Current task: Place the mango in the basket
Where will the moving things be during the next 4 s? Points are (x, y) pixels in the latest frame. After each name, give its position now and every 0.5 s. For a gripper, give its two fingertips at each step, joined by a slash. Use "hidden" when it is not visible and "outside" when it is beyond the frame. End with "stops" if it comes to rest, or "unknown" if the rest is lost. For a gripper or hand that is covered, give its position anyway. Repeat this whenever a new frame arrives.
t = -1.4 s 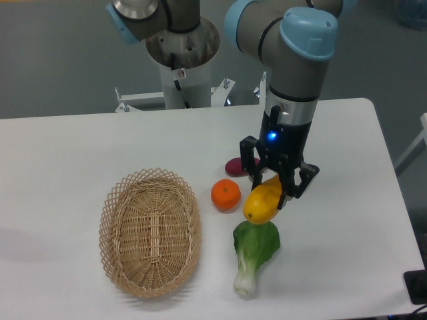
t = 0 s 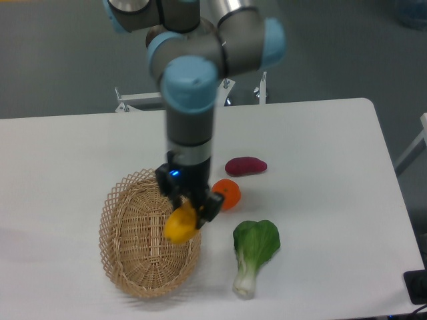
yellow mango: (182, 221) (157, 227) (145, 230) (143, 234) stops
gripper: (199, 224)/(180, 213) (163, 238)/(146, 229) (152, 238)/(140, 226) (151, 241)/(138, 228) (154, 244)/(131, 221) (195, 245)/(165, 224) (272, 208)/(237, 184) (319, 177)/(284, 150) (328, 174)/(292, 148)

